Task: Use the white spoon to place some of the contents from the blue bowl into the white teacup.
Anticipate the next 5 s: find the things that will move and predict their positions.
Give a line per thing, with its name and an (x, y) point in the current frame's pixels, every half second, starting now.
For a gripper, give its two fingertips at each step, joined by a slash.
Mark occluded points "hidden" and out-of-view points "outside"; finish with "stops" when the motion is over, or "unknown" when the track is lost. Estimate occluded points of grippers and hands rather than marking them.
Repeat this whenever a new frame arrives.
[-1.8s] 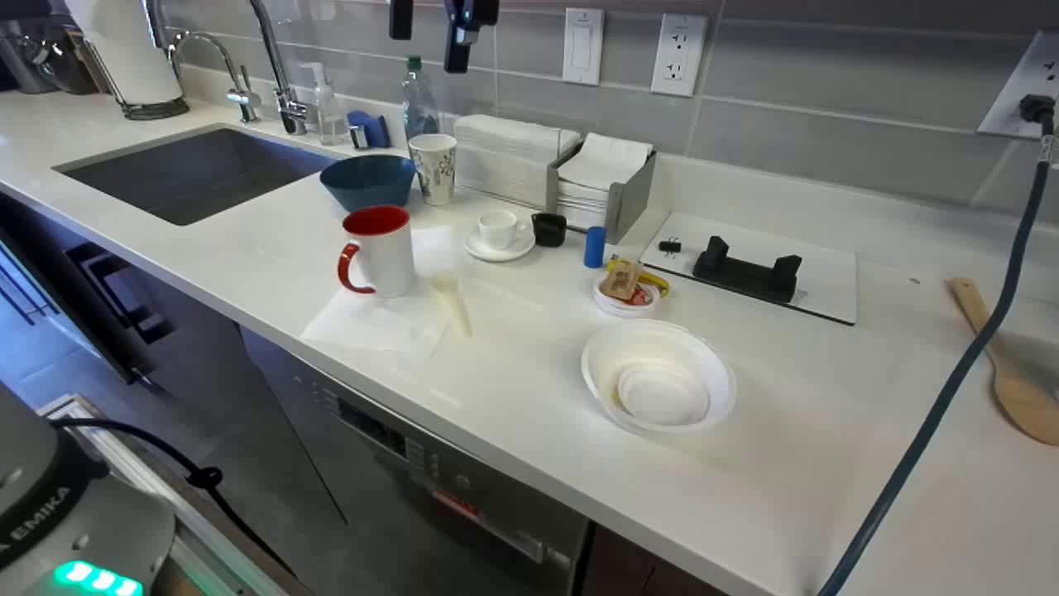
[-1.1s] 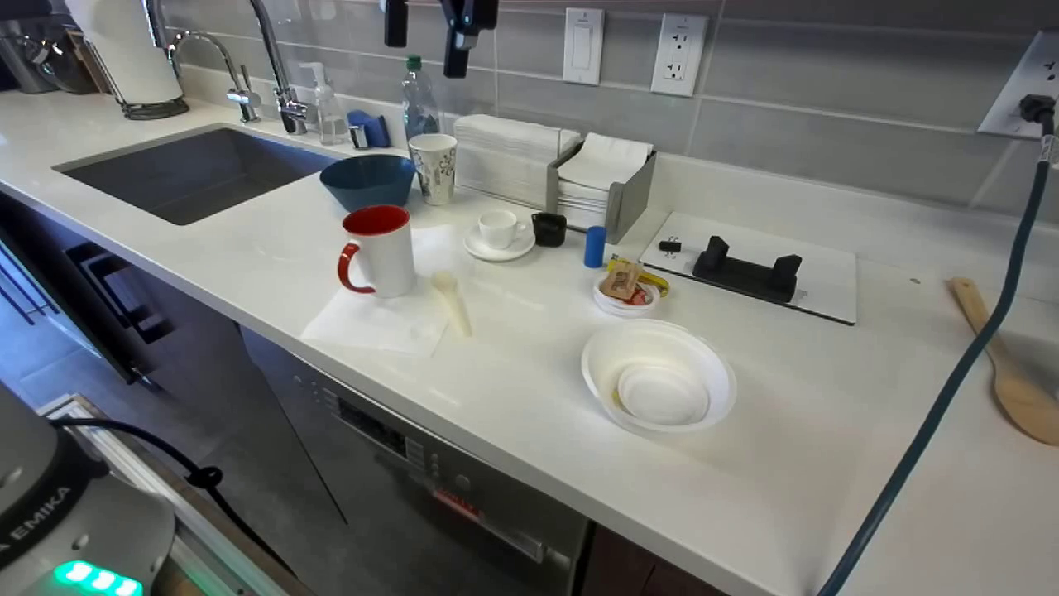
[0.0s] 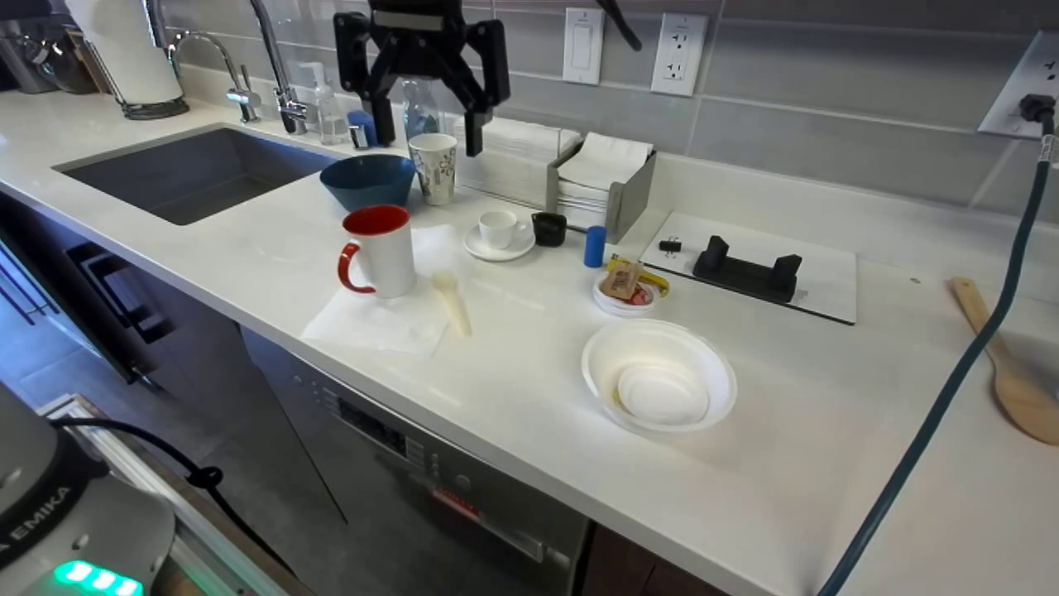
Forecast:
gripper: (475, 154)/(395, 144) (474, 187)/(390, 182) (488, 240)/(404, 244) (489, 237)/(407, 245) (484, 268)/(414, 279) (473, 274)/(406, 286) (475, 285)/(410, 298) (472, 299)/(426, 308) (470, 303)/(443, 309) (464, 301)/(456, 302) (461, 304)/(453, 306)

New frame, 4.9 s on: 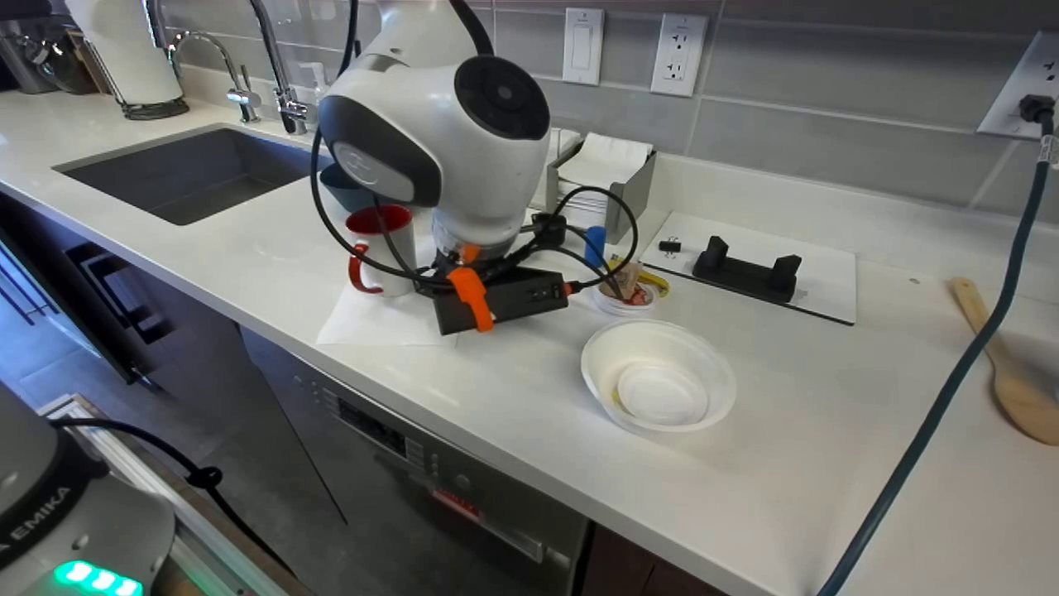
white plastic spoon: hidden hidden (473, 237) (441, 179) (424, 164) (410, 158) (393, 154) (396, 162) (392, 160) (388, 163) (393, 174)
gripper: (463, 301)/(455, 303) (462, 302)/(453, 304) (480, 265)/(470, 268) (453, 187)/(443, 191) (432, 168)/(422, 172) (423, 156)/(414, 160) (402, 145)/(394, 149) (409, 154)/(402, 158) (396, 150)/(390, 154) (396, 153)/(391, 157) (404, 167)/(399, 170)

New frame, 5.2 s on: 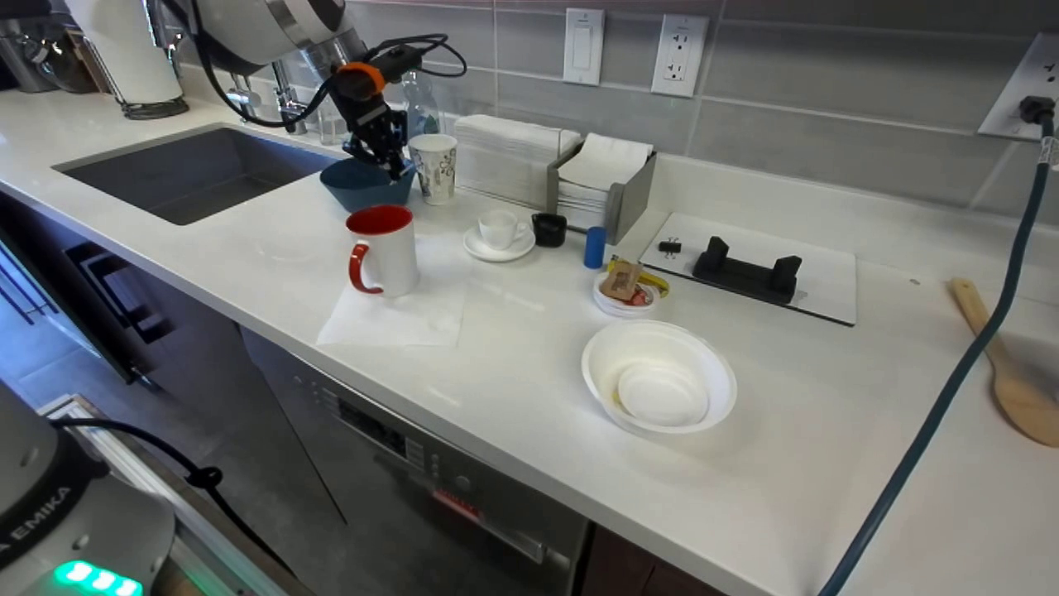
white plastic spoon: (394, 179) (393, 180) (392, 182) (389, 184) (385, 184) (381, 185) (380, 184) (379, 183) (376, 180) (369, 175) (363, 165)
gripper: (404, 173)/(399, 176) (406, 175)/(401, 178) (405, 175)/(400, 179) (398, 177)/(393, 180) (396, 178)/(391, 181) (394, 180)/(390, 183) (394, 181)/(389, 184) (394, 180)/(389, 183) (391, 176)/(387, 179) (384, 173)/(380, 176) (378, 165)/(374, 168)

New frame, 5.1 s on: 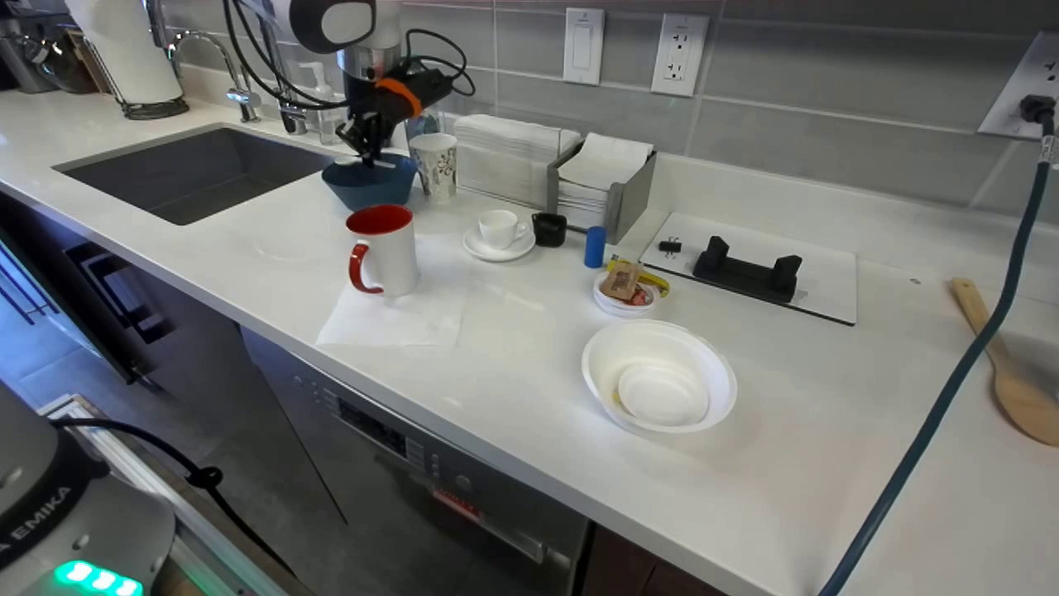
white plastic spoon: (362, 162) (365, 150) (388, 158) (411, 168) (417, 171) (433, 176) (464, 193) (484, 212) (492, 219) stops
gripper: (375, 162)/(371, 165) (376, 150)/(370, 153) (402, 154)/(395, 157) (418, 174)/(410, 176) (417, 175)/(409, 178) (441, 178)/(433, 180) (478, 200)/(469, 202) (498, 224)/(489, 225) (502, 232)/(494, 233) stops

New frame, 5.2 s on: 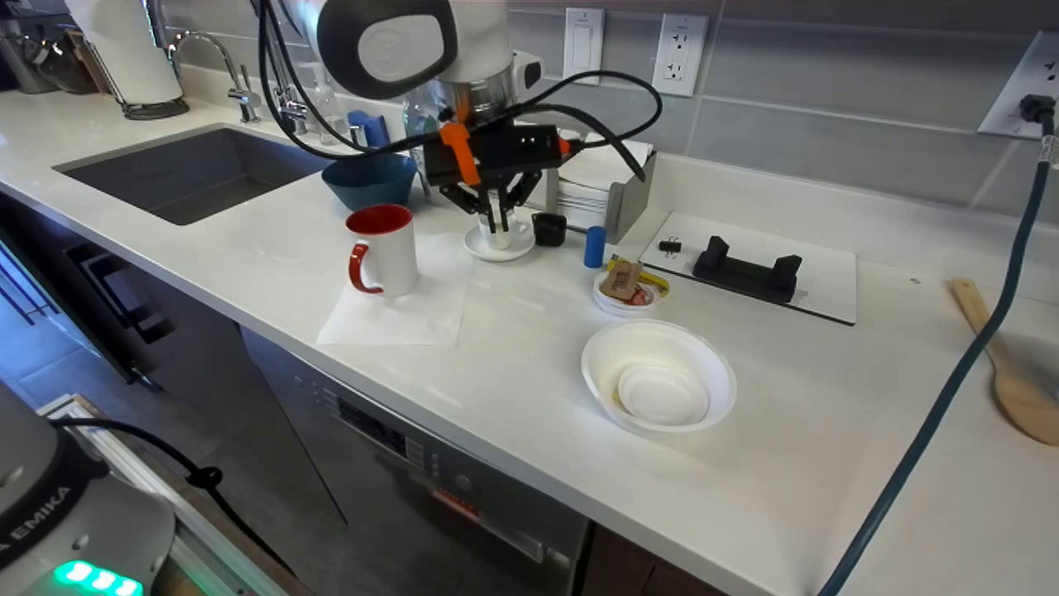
white plastic spoon: (496, 220) (498, 217) (500, 217) (500, 214) (502, 209) (504, 205) (500, 200) stops
gripper: (504, 227)/(496, 228) (507, 221)/(498, 222) (508, 220)/(500, 223) (506, 216)/(498, 218) (508, 207)/(500, 210) (510, 200)/(502, 204) (504, 193)/(497, 197) stops

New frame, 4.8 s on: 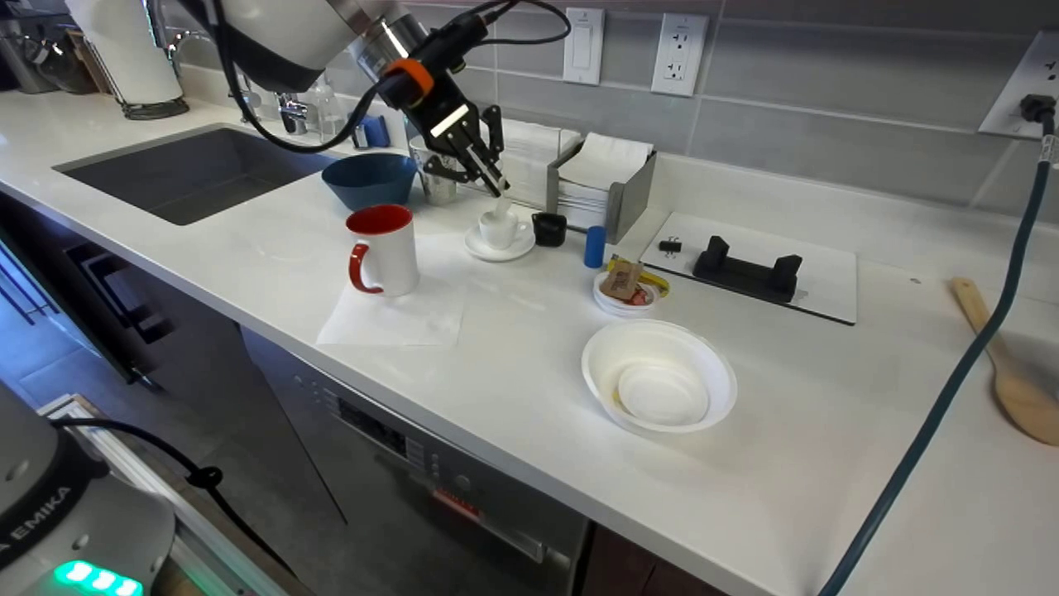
white plastic spoon: (501, 197) (492, 203) (491, 205) (484, 201) (473, 195) (468, 197) (459, 210) (446, 230) (447, 243) (446, 266) (448, 288)
gripper: (505, 187)/(499, 192) (497, 192)/(490, 197) (494, 197)/(487, 202) (499, 194)/(492, 199) (479, 188)/(471, 192) (477, 204)/(469, 207) (467, 207)/(459, 211) (453, 236)/(445, 239) (455, 247)/(446, 250) (454, 266)/(446, 269) (467, 268)/(437, 274)

